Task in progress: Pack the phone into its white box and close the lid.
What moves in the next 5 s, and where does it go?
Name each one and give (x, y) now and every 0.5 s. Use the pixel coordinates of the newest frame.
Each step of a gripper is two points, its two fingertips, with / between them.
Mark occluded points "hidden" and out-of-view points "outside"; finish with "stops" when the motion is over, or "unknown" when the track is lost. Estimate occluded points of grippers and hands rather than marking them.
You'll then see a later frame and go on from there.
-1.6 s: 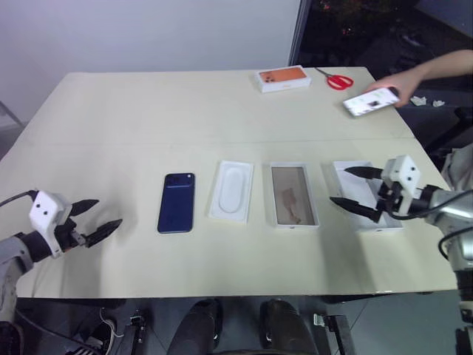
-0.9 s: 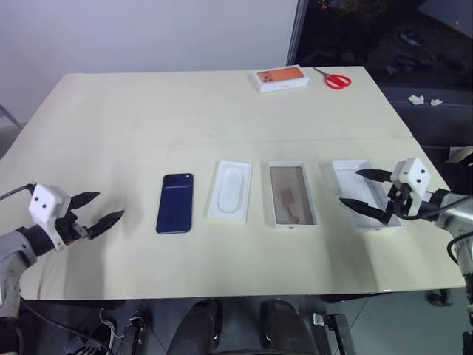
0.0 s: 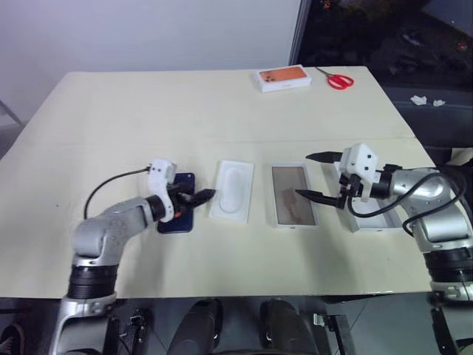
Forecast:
white insert tray: (231, 191) (235, 191) (239, 191) (239, 174) (231, 160) (230, 152) (242, 171) (250, 187) stops
white box base with brown interior: (293, 196) (293, 196) (293, 196) (284, 195) (272, 194) (254, 188) (246, 190) stops
left gripper: (216, 191)/(197, 188) (224, 192)/(212, 192) (233, 193)/(228, 195) (226, 179)/(223, 181) (218, 165)/(215, 167) (216, 157)/(214, 159) (228, 174)/(226, 175) (235, 183)/(231, 183) (215, 182)/(209, 179) (199, 185)/(185, 176) (199, 183)/(184, 175)
right gripper: (295, 190)/(305, 157) (294, 191)/(305, 158) (293, 192)/(305, 159) (282, 202)/(291, 179) (268, 216)/(273, 205) (252, 221)/(253, 213) (266, 223)/(267, 203) (278, 217)/(279, 200) (260, 203)/(261, 194) (244, 192)/(245, 190) (242, 188)/(244, 186)

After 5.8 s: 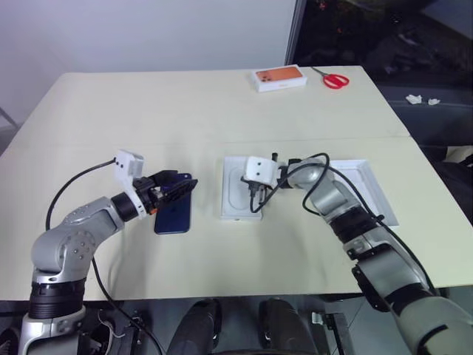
dark blue phone: (173, 203) (173, 203) (174, 203) (179, 203) (184, 203) (190, 202) (195, 200) (194, 199) (188, 200) (189, 197) (186, 199)
white insert tray: (242, 186) (241, 186) (244, 187) (245, 187) (245, 187) (245, 188) (247, 187) (246, 187) (243, 186) (252, 187) (246, 186)
white box base with brown interior: (242, 189) (241, 189) (244, 189) (245, 189) (245, 190) (245, 190) (247, 189) (246, 188) (243, 188) (252, 188) (246, 188)
left gripper: (198, 180)/(183, 174) (169, 188)/(160, 187) (148, 198)/(145, 201) (166, 196)/(163, 201) (175, 195)/(169, 200) (183, 194)/(176, 200) (188, 190)/(180, 197) (185, 190)/(178, 198) (176, 194)/(167, 203) (199, 189)/(186, 197) (189, 198)/(181, 202)
right gripper: (240, 180)/(242, 178) (217, 184)/(219, 182) (196, 193)/(198, 191) (201, 201)/(203, 198) (203, 200)/(205, 197) (205, 199)/(206, 196) (209, 198)/(210, 195) (209, 197)/(210, 194) (205, 198)/(206, 195) stops

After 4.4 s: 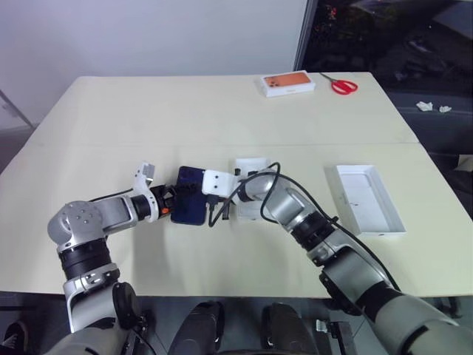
dark blue phone: (190, 196) (185, 199) (190, 198) (186, 199) (184, 194) (182, 187) (179, 163) (193, 175) (206, 187) (211, 192) (216, 192)
white insert tray: (253, 187) (246, 186) (247, 186) (249, 186) (247, 185) (244, 184) (232, 184) (226, 188) (220, 192) stops
white box base with brown interior: (253, 189) (246, 188) (247, 189) (249, 188) (247, 187) (244, 186) (232, 186) (226, 190) (220, 194) stops
white box lid with blue phone picture: (369, 200) (361, 195) stops
left gripper: (201, 187)/(187, 196) (188, 197)/(180, 202) (189, 201)/(185, 204) (185, 202)/(182, 205) (183, 197)/(180, 200) (181, 191)/(178, 194) (180, 166)/(177, 170) (193, 176)/(188, 180) (206, 185)/(200, 190) (210, 184)/(200, 192) (213, 182)/(201, 192)
right gripper: (205, 198)/(206, 195) (205, 198)/(205, 195) (205, 200)/(205, 197) (199, 187)/(202, 174) (215, 196)/(218, 183) (236, 210)/(238, 200) (229, 215)/(231, 206) (235, 214)/(238, 197) (241, 213)/(245, 189) (241, 212)/(246, 185) (237, 211)/(243, 184)

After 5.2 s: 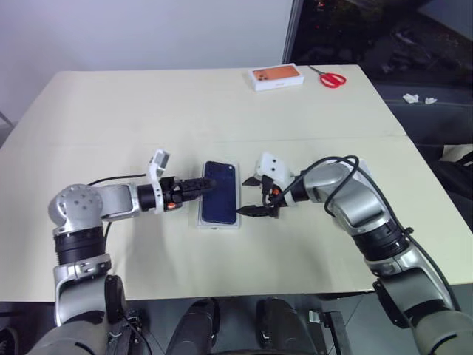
dark blue phone: (220, 192) (219, 195) (220, 195) (246, 186) (263, 182) (258, 181) stops
white insert tray: (220, 194) (220, 194) (220, 194) (247, 186) (264, 182) (258, 181) stops
white box base with brown interior: (220, 196) (220, 196) (220, 196) (247, 189) (264, 184) (258, 183) stops
white box lid with blue phone picture: (361, 194) (361, 194) (361, 194) (370, 199) (370, 199) (363, 195) (364, 195) (364, 195) (364, 195) (363, 191) (263, 140)
left gripper: (216, 183)/(203, 192) (206, 191)/(198, 196) (200, 197)/(198, 200) (227, 189)/(225, 191) (244, 181)/(242, 184) (219, 181)/(217, 183) (203, 183)/(187, 172) (191, 189)/(174, 166) (194, 186)/(177, 163) (194, 180)/(176, 157) (192, 174)/(173, 153)
right gripper: (236, 211)/(242, 184) (239, 204)/(244, 187) (244, 195)/(246, 192) (265, 187)/(266, 184) (282, 183)/(283, 180) (285, 178)/(288, 174) (278, 179)/(293, 159) (312, 184)/(334, 171) (322, 206)/(347, 196) (332, 196)/(337, 195) (253, 139)/(257, 142)

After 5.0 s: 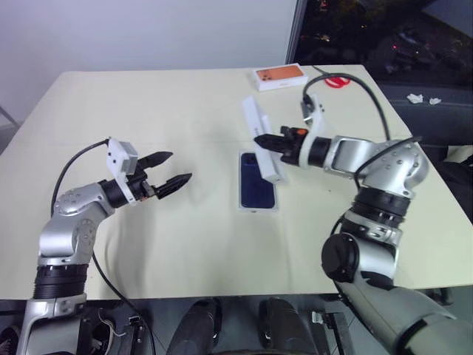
white box lid with blue phone picture: (263, 140) (224, 152) (223, 157) (221, 160) (216, 160) (214, 162) (226, 166) (243, 172) (249, 175) (252, 175) (261, 177)
left gripper: (192, 174)/(173, 153) (191, 170)/(171, 152) (196, 173)/(176, 156) (200, 177)/(180, 161) (194, 171)/(185, 164) (195, 170)/(193, 168) (213, 175)/(210, 174) (232, 180)/(230, 178) (243, 174)/(241, 172) (221, 180)/(219, 178) (238, 185)/(237, 183)
right gripper: (253, 139)/(257, 142) (216, 145)/(221, 149) (215, 149)/(220, 153) (212, 150)/(217, 154) (207, 149)/(212, 153) (205, 150)/(210, 154) (218, 151)/(223, 155) (250, 146)/(254, 149) (275, 172)/(282, 166) (282, 177)/(280, 168) (282, 173)/(281, 167)

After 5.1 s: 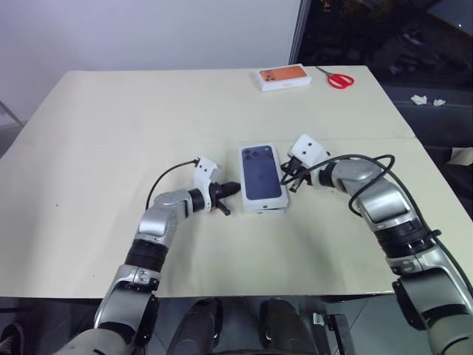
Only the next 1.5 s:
left gripper: (242, 186)/(240, 184) (243, 189)/(242, 186) (244, 186)/(242, 183) (241, 164)/(239, 162)
right gripper: (282, 172)/(281, 166) (285, 186)/(285, 179) (288, 191)/(287, 187) (288, 165)/(286, 160)

